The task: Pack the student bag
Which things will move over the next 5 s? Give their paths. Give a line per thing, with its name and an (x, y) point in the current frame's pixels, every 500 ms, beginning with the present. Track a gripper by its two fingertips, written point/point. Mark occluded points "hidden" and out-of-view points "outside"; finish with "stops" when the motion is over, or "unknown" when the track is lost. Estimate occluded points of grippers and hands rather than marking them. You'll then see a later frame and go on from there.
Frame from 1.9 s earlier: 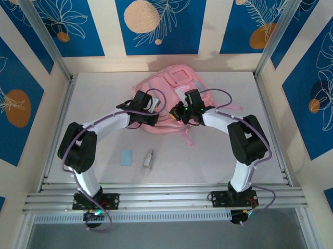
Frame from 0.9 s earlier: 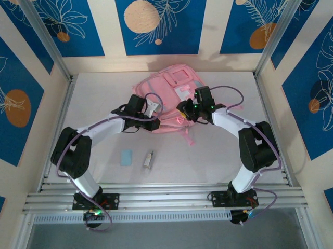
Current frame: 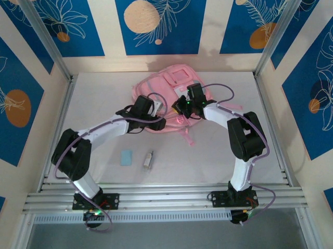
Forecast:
pink backpack: (172, 100) (172, 100) (172, 99) (173, 100) (174, 102) (174, 103) (174, 103) (173, 104) (170, 105) (167, 105) (166, 103)
robot's left gripper: (157, 121)/(164, 123) (158, 116)/(164, 118) (159, 119)/(159, 120) (154, 117)/(154, 117) (168, 118)/(168, 118) (180, 120)/(180, 120) (181, 119)/(181, 119) (164, 119)/(164, 119) (152, 119)/(152, 119) (156, 124)/(156, 124) (143, 116)/(144, 117)
robot's right gripper: (172, 108)/(173, 108) (172, 108)/(172, 108) (172, 108)/(172, 108) (174, 107)/(175, 108) (182, 101)/(183, 101) (186, 98)/(193, 106) (182, 110)/(184, 113) (184, 110)/(185, 111) (190, 104)/(190, 105) (190, 100)/(190, 100) (186, 99)/(187, 99)

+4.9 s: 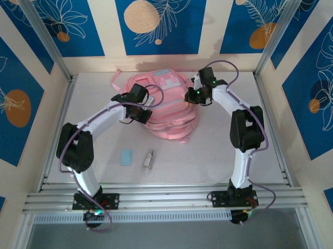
small clear stationery case: (148, 161) (148, 161) (148, 161) (148, 161) (151, 159) (157, 154) (160, 153) (160, 155) (161, 153) (162, 149) hidden
robot's left gripper: (145, 118)/(145, 118) (127, 119)/(141, 123) (134, 145)/(149, 149) (143, 156)/(157, 160) (145, 158)/(153, 161) (157, 131)/(166, 132) (153, 133)/(163, 133) (155, 151)/(167, 154) (157, 150)/(165, 152) (160, 127)/(167, 127) (163, 116)/(169, 113)
robot's right gripper: (187, 100)/(188, 100) (186, 90)/(196, 93) (194, 81)/(208, 90) (194, 104)/(208, 113) (194, 108)/(209, 117) (179, 121)/(192, 124) (178, 124)/(192, 126) (190, 125)/(203, 131) (191, 124)/(204, 131) (178, 129)/(190, 131) (164, 126)/(174, 124)

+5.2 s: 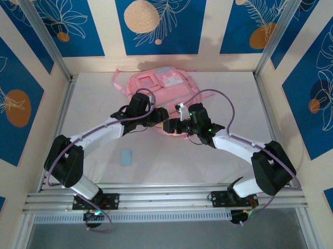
small clear stationery case: hidden hidden (182, 107) (206, 112) (210, 115) (210, 117) (208, 117) (207, 117) (206, 116) (200, 113) (186, 105)
robot's left gripper: (163, 119)/(168, 116) (163, 117)/(170, 113) (158, 101)/(169, 100) (162, 104)/(171, 110) (166, 109)/(173, 116) (171, 110)/(171, 111) (169, 107)/(173, 112) (166, 105)/(172, 110) (168, 107)/(170, 109) (170, 104)/(170, 104) (170, 99)/(170, 99)
robot's right gripper: (162, 124)/(169, 123) (164, 121)/(166, 121) (180, 113)/(182, 114) (206, 115)/(208, 116) (207, 118)/(209, 120) (207, 119)/(209, 120) (205, 119)/(207, 121) (203, 120)/(205, 121) (203, 119)/(205, 121) (198, 117)/(200, 119) (182, 107)/(184, 108)

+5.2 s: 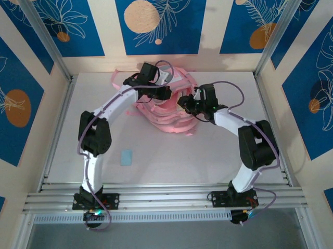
small clear stationery case: (180, 101) (174, 95) (172, 92) (173, 92) (173, 93) hidden hidden hidden hidden hidden hidden
light blue notepad: (126, 158) (126, 158) (126, 158) (126, 158) (126, 158) (126, 158) (126, 158) (127, 157) (138, 141) (149, 128) (158, 123)
robot's left gripper: (171, 95)/(171, 95) (170, 91)/(170, 91) (169, 88)/(169, 88) (170, 90)/(170, 90) (157, 102)/(170, 101) (131, 126)/(148, 126) (119, 159)/(135, 158) (119, 161)/(130, 161) (124, 158)/(132, 157) (148, 133)/(155, 134) (155, 129)/(161, 131)
robot's right gripper: (177, 102)/(179, 104) (169, 94)/(171, 96) (168, 91)/(173, 98) (172, 94)/(178, 100) (179, 102)/(195, 108) (172, 116)/(188, 121) (167, 120)/(183, 124) (167, 120)/(183, 124) (167, 120)/(182, 124) (163, 120)/(173, 121) (162, 119)/(167, 120)

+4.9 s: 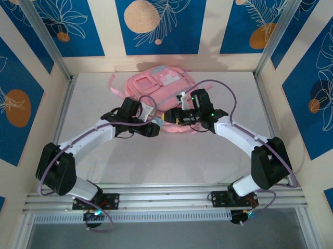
light blue notepad: (157, 123) (160, 122) (173, 117) (199, 113) (210, 115) (206, 115) (198, 110) (190, 106) (184, 101) (182, 99) (181, 104)
robot's left gripper: (153, 129)/(160, 131) (157, 129)/(163, 131) (152, 115)/(167, 121) (159, 100)/(173, 107) (171, 100)/(182, 111) (177, 102)/(177, 102) (176, 104)/(176, 104) (174, 100)/(174, 100) (173, 99)/(173, 99) (172, 98)/(172, 98) (170, 97)/(170, 97)
robot's right gripper: (162, 118)/(168, 119) (160, 122)/(162, 122) (172, 116)/(172, 116) (206, 109)/(207, 110) (216, 115)/(216, 115) (210, 115)/(211, 115) (201, 110)/(201, 110) (195, 104)/(196, 104) (187, 98)/(187, 99) (185, 96)/(186, 96) (184, 102)/(184, 103)

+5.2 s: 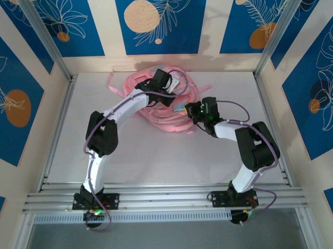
pink backpack: (162, 97) (162, 97) (162, 97) (162, 97) (162, 97) (162, 97) (163, 97) (166, 101) (170, 103) stops
light blue notepad: (180, 106) (173, 98) (173, 99) (173, 101) (173, 102) hidden hidden hidden hidden hidden hidden
robot's left gripper: (171, 97)/(171, 97) (170, 97)/(170, 97) (171, 96)/(171, 96) (171, 96)/(171, 96) (162, 92)/(171, 95) (143, 100)/(153, 99) (152, 105)/(155, 103) (160, 109)/(160, 109) (166, 110)/(166, 110) (165, 111)/(165, 111) (162, 114)/(162, 114)
robot's right gripper: (185, 106)/(185, 106) (177, 97)/(177, 97) (181, 96)/(184, 104) (180, 101)/(181, 102) (178, 102)/(179, 104) (178, 107)/(183, 112) (170, 118)/(177, 122) (162, 119)/(170, 122) (164, 120)/(172, 122) (170, 123)/(171, 123) (184, 125)/(184, 125)

